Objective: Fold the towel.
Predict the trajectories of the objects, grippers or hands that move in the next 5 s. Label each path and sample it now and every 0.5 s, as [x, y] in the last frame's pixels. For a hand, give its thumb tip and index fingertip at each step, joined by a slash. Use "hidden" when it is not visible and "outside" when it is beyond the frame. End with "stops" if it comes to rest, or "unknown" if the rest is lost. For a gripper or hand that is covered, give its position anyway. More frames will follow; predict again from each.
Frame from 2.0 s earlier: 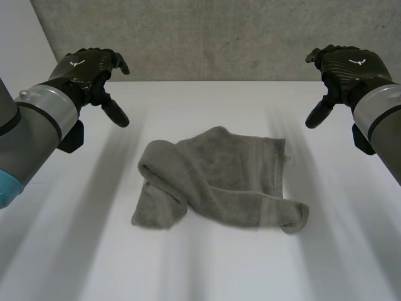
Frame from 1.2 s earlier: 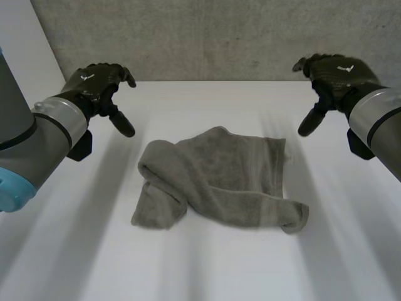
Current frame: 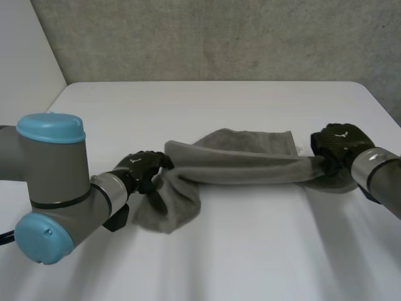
gray towel: [236, 171] [242, 174] [241, 176] [240, 177] [235, 131] [226, 19] [214, 154] [220, 162] [220, 163] [221, 164] [219, 167]
left robot hand: [164, 212]/[172, 167] [170, 211]/[176, 168] [171, 174]/[180, 130] [175, 170]/[187, 138] [177, 169]/[187, 149] outside [144, 164]/[152, 144] [138, 178]/[154, 149] [148, 200]/[169, 175] [150, 208]/[171, 194] [138, 210]/[156, 199]
right robot hand: [326, 170]/[318, 157] [338, 175]/[328, 161] [333, 183]/[317, 144] [316, 201]/[301, 170] [311, 201]/[298, 187] outside [266, 182]/[249, 167] [285, 196]/[256, 160] [305, 205]/[281, 174] [308, 212]/[292, 192] [310, 216]/[295, 198]

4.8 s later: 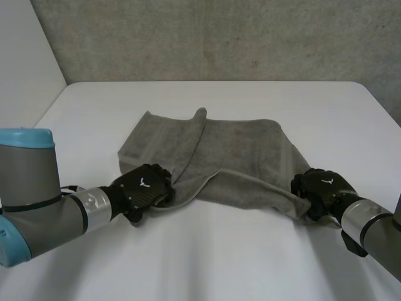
gray towel: [221, 164] [217, 170] [198, 85] [190, 78] [198, 143] [207, 143] [222, 142] [227, 150] [226, 168] [225, 176] [224, 174]
left robot hand: [146, 211]/[167, 199] [127, 208]/[139, 199] outside outside [131, 168]/[139, 152] [129, 174]/[137, 155] [125, 175]/[130, 161] [93, 147]/[99, 134] [94, 139]/[102, 128] [114, 151]/[123, 132] [121, 159]/[134, 128]
right robot hand: [310, 212]/[296, 194] [311, 223]/[294, 205] outside outside [295, 154]/[281, 139] [316, 159]/[303, 143] [344, 157]/[332, 140] [371, 146]/[357, 129] [354, 146]/[338, 130] [328, 153]/[313, 134] [322, 161]/[306, 135]

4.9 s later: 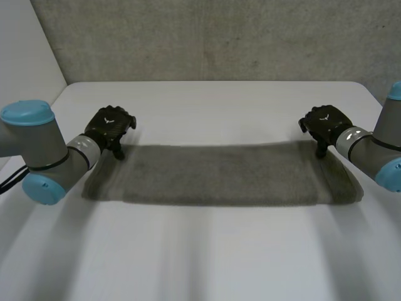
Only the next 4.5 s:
gray towel: [224, 174] [224, 174] [224, 174] [243, 177] [231, 181] [213, 185] [210, 186] [215, 187] [239, 189] [254, 191]
left robot hand: [121, 157]/[133, 127] [122, 168]/[135, 133] [124, 178]/[137, 139] [123, 180]/[136, 140] [116, 177]/[129, 136] [109, 174]/[122, 132] [120, 179]/[133, 136] [149, 199]/[166, 155] [165, 242]/[190, 194] [174, 268]/[204, 217]
right robot hand: [320, 156]/[304, 131] [330, 179]/[313, 152] [339, 202]/[322, 174] [374, 193]/[360, 175] [275, 188]/[260, 172] [164, 193]/[147, 177] [190, 207]/[168, 182] [270, 191]/[243, 149] [303, 179]/[284, 152] [322, 172]/[308, 154]

